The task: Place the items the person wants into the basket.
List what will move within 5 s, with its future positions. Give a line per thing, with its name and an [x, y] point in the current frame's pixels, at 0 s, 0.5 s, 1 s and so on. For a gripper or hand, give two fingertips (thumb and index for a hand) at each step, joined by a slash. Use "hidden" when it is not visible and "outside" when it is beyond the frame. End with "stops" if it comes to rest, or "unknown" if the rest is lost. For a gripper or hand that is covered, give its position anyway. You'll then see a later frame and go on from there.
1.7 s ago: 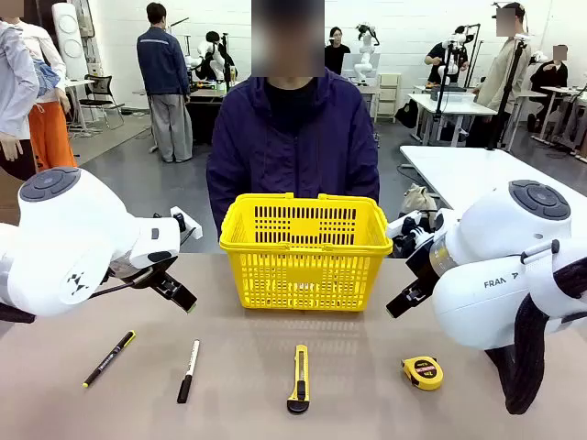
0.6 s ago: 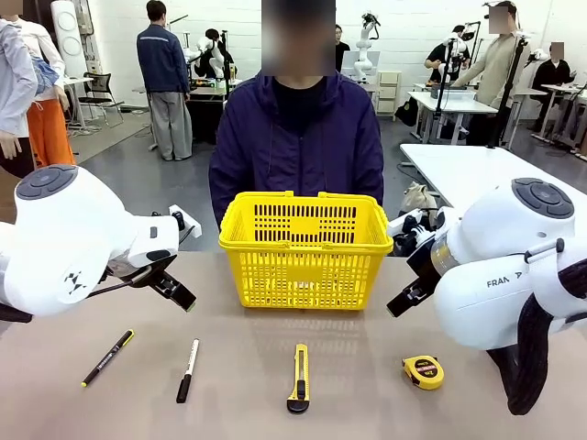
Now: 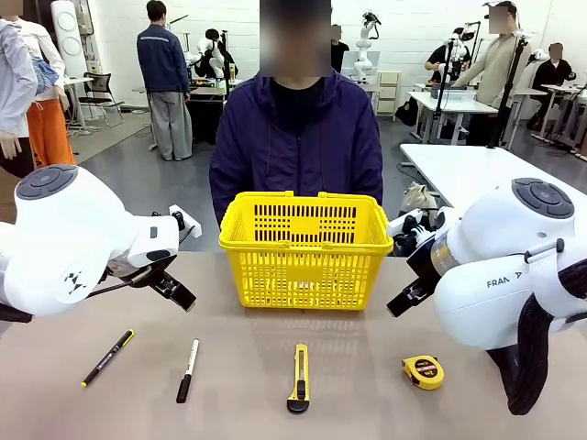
robot's left gripper: [188, 307]/[159, 286] [181, 282]/[151, 257] [149, 224]/[112, 186] [137, 183]/[95, 146] [140, 185]/[100, 147] [114, 181]/[83, 156] outside outside outside stops
robot's right gripper: [420, 291]/[389, 311] [437, 227]/[402, 253] [509, 163]/[459, 196] [500, 178]/[453, 211] [505, 171]/[457, 205] [508, 188]/[486, 201] outside outside outside stops

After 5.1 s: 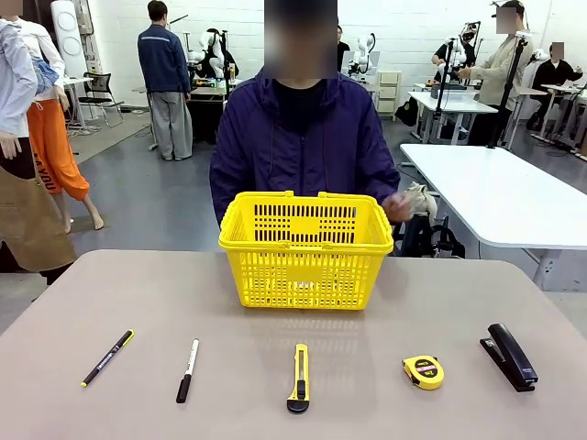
person's hand: [394, 198]/[407, 201] [429, 166]/[449, 177] [407, 254]/[420, 278] [400, 270]/[414, 294] [399, 267]/[415, 290] [399, 266]/[415, 289] [401, 268]/[416, 291] [402, 270]/[416, 296] [403, 270]/[418, 296] [404, 270]/[419, 297] [402, 251]/[409, 249]
robot's right gripper: outside outside outside outside outside/[541, 234] [538, 301]/[478, 295] [520, 319]/[463, 312] [519, 319]/[462, 312] [514, 325]/[457, 320] [475, 342]/[423, 346] [460, 357]/[416, 367]

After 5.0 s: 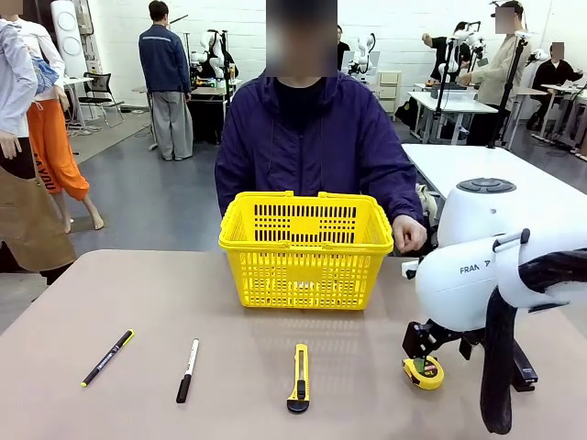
yellow tape measure: [424, 372] [424, 372] [424, 372] [424, 373] [425, 373] [411, 348] [375, 288] [339, 229] [323, 203] [320, 198] [320, 198]
robot's right gripper: [460, 357]/[416, 367] [449, 360]/[407, 370] [446, 365]/[404, 375] [435, 373]/[407, 380] [430, 374]/[409, 379] [438, 362]/[408, 368] [449, 303]/[408, 308] [354, 230]/[317, 233] [338, 205]/[307, 205] [336, 201]/[305, 201] [337, 201]/[306, 201]

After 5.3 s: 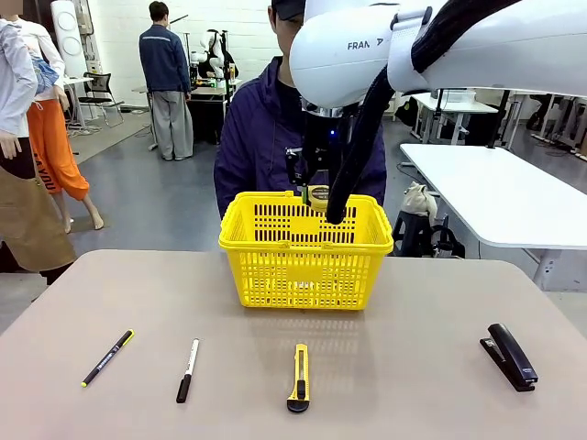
yellow tape measure: [320, 198] [323, 199] [326, 205] [329, 217] [330, 236] [330, 256] [330, 267] [329, 279] stops
robot's right gripper: [336, 201]/[306, 201] [337, 200]/[308, 201] [337, 207]/[309, 208] [340, 218]/[314, 219] [340, 238]/[315, 239] [340, 253]/[316, 256] [344, 250]/[317, 254] [348, 247]/[313, 252] [347, 239]/[311, 241] [370, 188]/[326, 190] [438, 172]/[393, 173]

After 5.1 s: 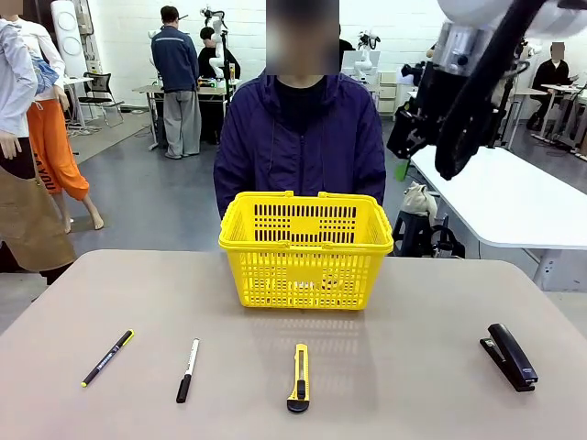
robot's right gripper: [442, 179]/[397, 178] [441, 193]/[398, 192] [441, 191]/[398, 190] [441, 191]/[398, 190] [442, 191]/[398, 189] [525, 154]/[513, 143] outside outside outside outside outside

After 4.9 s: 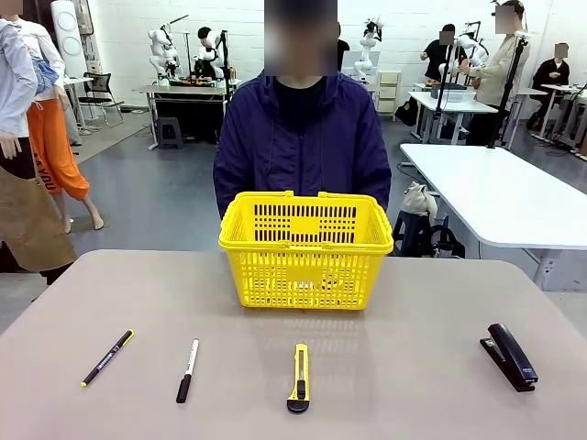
person's hand: outside [377, 147]/[393, 138] [453, 169]/[468, 162] [446, 269]/[473, 285] [442, 265]/[469, 280] [440, 264]/[466, 278] [440, 267]/[465, 282] [440, 269]/[465, 285] [440, 271]/[464, 288] stops
robot's right gripper: outside outside outside outside outside/[584, 211] [553, 278]/[515, 281] [539, 291]/[503, 295] [526, 304]/[492, 308] [524, 309]/[490, 313] [524, 309]/[490, 313] [524, 312]/[490, 318]

